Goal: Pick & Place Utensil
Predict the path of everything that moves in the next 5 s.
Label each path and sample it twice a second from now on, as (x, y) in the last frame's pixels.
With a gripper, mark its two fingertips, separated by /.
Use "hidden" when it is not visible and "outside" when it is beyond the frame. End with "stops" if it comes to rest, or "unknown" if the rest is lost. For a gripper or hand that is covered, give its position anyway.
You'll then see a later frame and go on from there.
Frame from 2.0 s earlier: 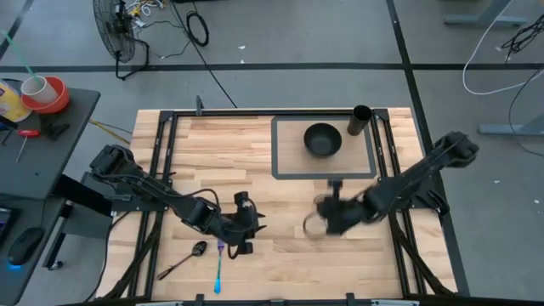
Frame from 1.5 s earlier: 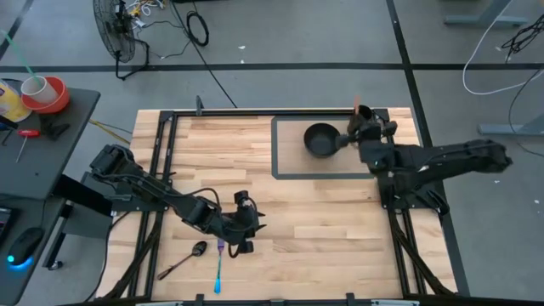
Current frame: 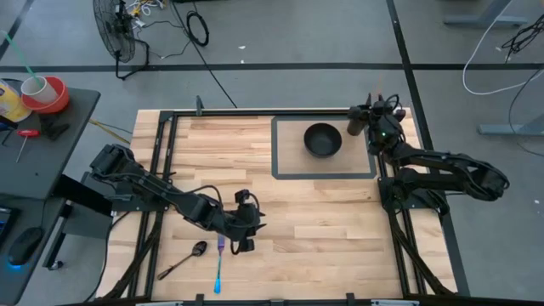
reddish straw: (374, 104) hidden (354, 119) stops
dark metal spoon: (183, 260) (183, 260) (183, 260) (183, 260) (183, 260) (183, 260) (183, 260) (201, 239) (238, 194) (256, 183) (271, 173)
robot's left gripper: (265, 217)/(266, 225) (236, 216)/(239, 223) (205, 233)/(209, 239) (182, 248)/(187, 254) (184, 255)/(188, 261) (183, 256)/(188, 261) (184, 255)/(186, 257) (207, 238)/(207, 239) (247, 190)/(248, 190) (276, 168)/(277, 169) (276, 162)/(277, 163)
robot's right gripper: (369, 94)/(378, 95) (349, 94)/(367, 89) (331, 116)/(346, 106) (326, 123)/(340, 112) (325, 124)/(339, 113) (324, 127)/(338, 116) (316, 138)/(328, 125) (294, 174)/(299, 157) (278, 199)/(280, 182) (269, 185)/(277, 173) (270, 179)/(274, 173)

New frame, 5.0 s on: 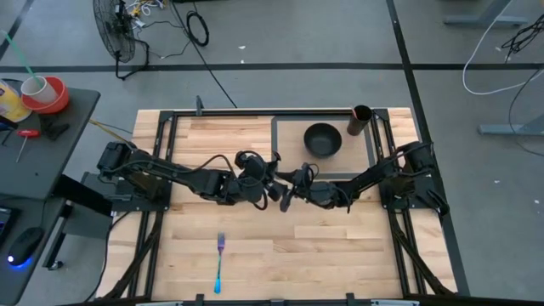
dark metal spoon: (271, 173) (272, 173) (276, 168) (302, 156) (312, 155) (315, 157) (313, 155) (311, 156) (313, 152) (316, 149) (317, 146)
robot's left gripper: (276, 162)/(277, 163) (278, 161)/(278, 162) (275, 159)/(279, 163) (254, 165)/(261, 176) (259, 179)/(264, 189) (257, 187)/(262, 196) stops
robot's right gripper: (270, 179)/(274, 173) (270, 177)/(272, 175) (269, 180)/(269, 180) (294, 170)/(294, 170) (301, 174)/(301, 175) (303, 169)/(303, 169) (302, 165)/(302, 166) (301, 167)/(300, 168) (300, 166)/(300, 167) (302, 155)/(302, 156) (305, 146)/(305, 147)

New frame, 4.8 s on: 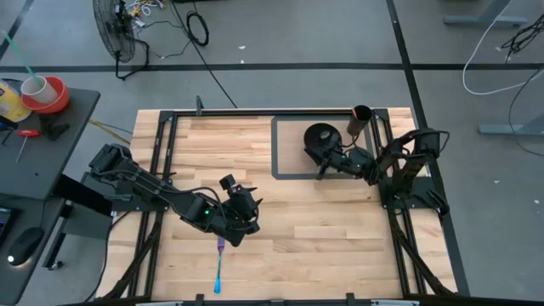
robot's left gripper: (257, 188)/(262, 198) (258, 189)/(263, 198) (260, 193)/(265, 203) (261, 203)/(265, 213) stops

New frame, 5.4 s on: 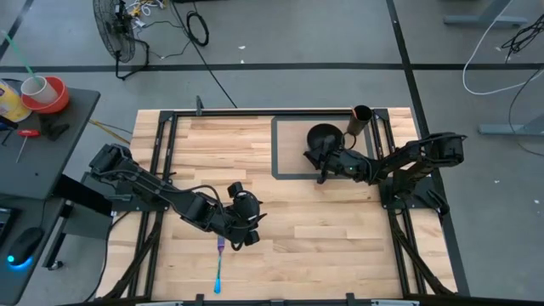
robot's left gripper: (263, 203)/(266, 214) (263, 203)/(266, 214) (263, 203)/(266, 214) (263, 203)/(266, 213) (263, 203)/(266, 214) (263, 203)/(266, 214) (263, 203)/(266, 214) (263, 203)/(266, 214) (263, 203)/(266, 214) (272, 206)/(277, 214) (269, 225)/(273, 234)
robot's right gripper: (305, 152)/(304, 153) (304, 152)/(304, 153) (304, 153)/(304, 154) (305, 153)/(304, 154) (305, 150)/(304, 155) (303, 149)/(302, 155) (302, 149)/(300, 154) (287, 148)/(284, 151) (269, 159)/(271, 154) (269, 161)/(271, 154) (273, 190)/(273, 182)

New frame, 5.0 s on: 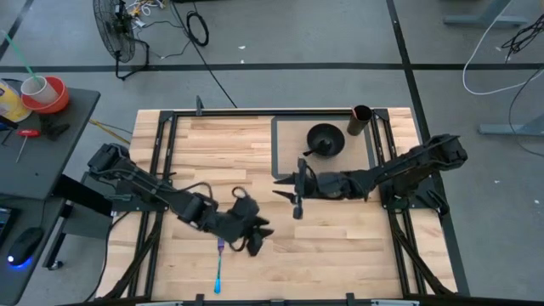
iridescent blue-purple fork: (219, 263) (219, 263) (219, 263) (219, 263) (217, 262) (223, 248) (250, 219) (265, 202) (273, 194) (279, 191) (281, 192)
robot's left gripper: (269, 225)/(273, 234) (233, 256)/(237, 265) (223, 263)/(229, 270) (216, 256)/(223, 261) (217, 255)/(220, 257) (229, 235)/(230, 236) (265, 213)/(265, 213) (271, 194)/(272, 195) (282, 184)/(283, 184) (288, 181)/(288, 181) (291, 181)/(291, 181)
robot's right gripper: (273, 190)/(273, 182) (274, 187)/(276, 179) (274, 187)/(276, 179) (274, 186)/(276, 179) (275, 188)/(276, 181) (287, 196)/(287, 188) (301, 208)/(300, 200) (302, 203)/(305, 193) (294, 189)/(298, 179) (292, 177)/(297, 169) (294, 173)/(294, 173)

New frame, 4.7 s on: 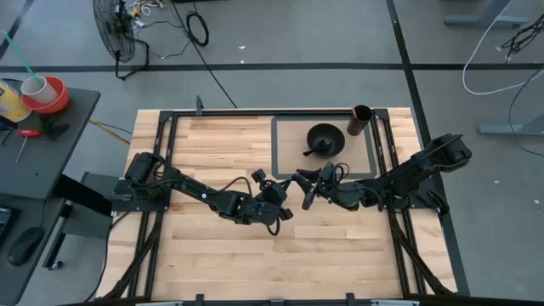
iridescent blue-purple fork: (280, 191) (281, 192) (303, 191) (302, 193) (301, 195) (298, 193) (294, 188) (290, 183) (287, 182) stops
robot's left gripper: (289, 180)/(289, 181) (289, 183)/(290, 184) (285, 193)/(289, 205) (297, 199)/(299, 210) (300, 197)/(301, 203) (300, 200)/(301, 200) (301, 198)/(301, 198) (297, 181)/(297, 181) (291, 172)/(291, 172) (291, 180)/(291, 180) (291, 181)/(291, 181)
robot's right gripper: (293, 175)/(297, 170) (293, 175)/(293, 175) (298, 192)/(298, 192) (294, 200)/(294, 200) (292, 199)/(292, 198) (292, 196)/(292, 196) (301, 197)/(301, 184) (309, 202)/(309, 186) (295, 203)/(294, 199) (279, 208)/(278, 211) (276, 212)/(275, 214)

